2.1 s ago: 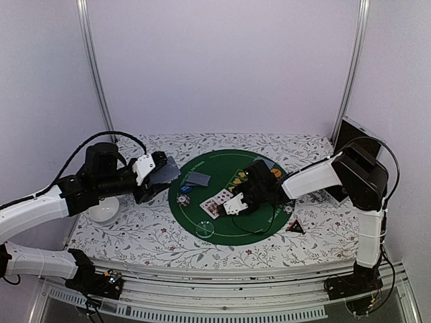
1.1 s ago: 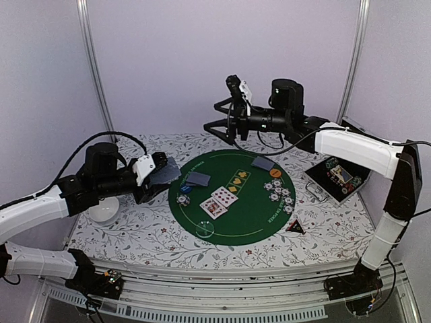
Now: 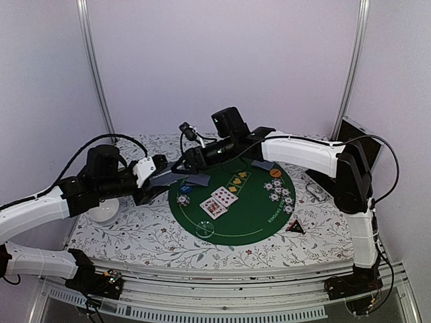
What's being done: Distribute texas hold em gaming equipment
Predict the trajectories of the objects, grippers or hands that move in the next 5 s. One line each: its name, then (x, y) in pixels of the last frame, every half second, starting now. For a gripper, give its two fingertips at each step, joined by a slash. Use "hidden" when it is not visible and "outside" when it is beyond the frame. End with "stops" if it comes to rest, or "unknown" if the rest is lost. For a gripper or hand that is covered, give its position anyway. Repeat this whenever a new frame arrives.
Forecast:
blue-backed card deck: (162, 177) (162, 176) (163, 183) (164, 199) (161, 221) (165, 222) (168, 223) (166, 223) (167, 224) (155, 205) (152, 190)
blue-backed red number card: (169, 176) (174, 208) (186, 232) (187, 237) (187, 237) (187, 237) (188, 237) (188, 237) (187, 238) (197, 208) (224, 166)
blue-backed playing card: hidden (162, 175) (163, 181) (164, 198) (161, 219) (165, 221) (168, 221) (166, 222) (167, 223) (155, 203) (152, 189)
robot's left gripper: (162, 171)/(170, 188) (163, 170)/(170, 187) (157, 166)/(166, 178) (161, 205)/(172, 213) (158, 228)/(170, 232) (162, 229)/(174, 232) (165, 231)/(177, 234) (165, 231)/(177, 234) (166, 232)/(178, 235) (152, 215)/(164, 219) (146, 196)/(160, 201)
robot's right gripper: (173, 170)/(183, 168) (183, 166)/(184, 166) (195, 170)/(201, 169) (201, 211)/(209, 209) (206, 242)/(212, 242) (200, 239)/(207, 240) (194, 237)/(203, 238) (194, 240)/(200, 241) (198, 245)/(198, 245) (197, 233)/(197, 233) (251, 149)/(252, 149)

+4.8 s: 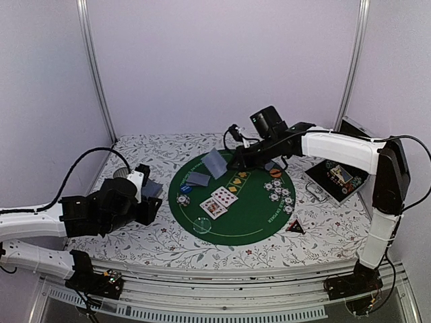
blue-backed card deck: (151, 190) (154, 191) (151, 189) (149, 188) (160, 191) (180, 180) (186, 182) (186, 183) (185, 182) (182, 182) (176, 185)
blue-backed red number card: (215, 164) (238, 171) (235, 179) (233, 187) stops
blue-backed playing card: (151, 188) (154, 190) (151, 188) (149, 186) (160, 190) (180, 179) (187, 181) (188, 181) (192, 177) (205, 164) (232, 155)
robot's left gripper: (147, 197)/(161, 202) (148, 197)/(162, 203) (147, 194)/(160, 200) (145, 194)/(158, 199) (156, 194)/(168, 203) (178, 175)/(188, 192) (184, 176)/(193, 192) (182, 175)/(191, 191) (179, 175)/(189, 191) (175, 177)/(186, 193) (172, 180)/(183, 195)
robot's right gripper: (229, 168)/(229, 168) (252, 164)/(252, 164) (243, 193)/(243, 193) (239, 190)/(239, 190) (234, 187)/(239, 165) (205, 154)/(211, 148) (185, 174)/(192, 169) (191, 174)/(195, 170) (195, 171)/(196, 170) (207, 156)/(207, 156) (245, 139)/(245, 139)

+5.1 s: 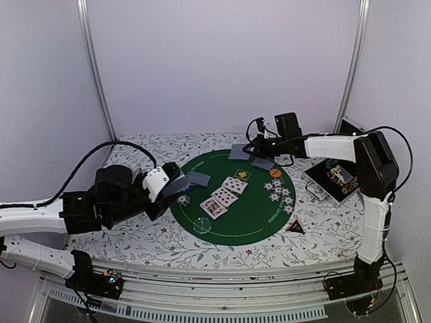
blue-backed card deck: (174, 186) (173, 187) (173, 188) (174, 188) (174, 188) (175, 190) (174, 189) (173, 188) (175, 193) (175, 196) (175, 199)
blue-backed playing card: (240, 152) (238, 168) (238, 175) stops
blue-backed playing card: (174, 184) (173, 186) (174, 187) (175, 187) (176, 187) (178, 187) (185, 181) (214, 156) (248, 159) (248, 161) (248, 164)
robot's left gripper: (170, 179)/(181, 194) (169, 181)/(180, 196) (169, 181)/(180, 196) (171, 179)/(182, 195) (173, 179)/(183, 195) (172, 180)/(182, 196) (170, 180)/(180, 196) (169, 183)/(181, 197) (170, 189)/(182, 202) (170, 195)/(182, 207) (169, 196)/(181, 208)
robot's right gripper: (243, 151)/(243, 151) (242, 173)/(243, 173) (242, 173)/(252, 177) (213, 155)/(225, 149) (181, 183)/(185, 174) (182, 182)/(187, 177) (189, 177)/(189, 176) (229, 145)/(229, 145) (250, 161)/(251, 161) stops

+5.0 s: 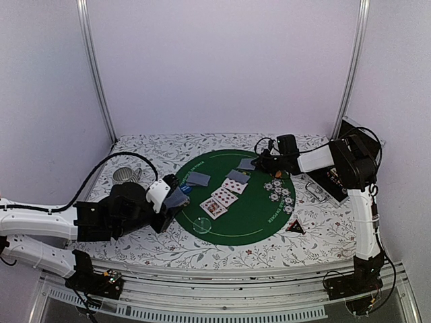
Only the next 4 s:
blue-backed card deck: (175, 199) (174, 199) (173, 199) (166, 206) (162, 218) (160, 223) stops
robot's left gripper: (169, 196)/(181, 208) (168, 197)/(180, 208) (167, 197)/(180, 208) (161, 210)/(174, 215) (152, 222)/(168, 226) (149, 220)/(174, 224) (132, 170)/(159, 171) (88, 173)/(113, 168) (93, 173)/(117, 171)
robot's right gripper: (252, 163)/(252, 163) (248, 159)/(251, 164) (249, 155)/(257, 162) (256, 140)/(269, 146) (271, 116)/(288, 119) (281, 115)/(301, 116) (332, 138)/(352, 141) (334, 173)/(354, 176) (327, 170)/(347, 168)

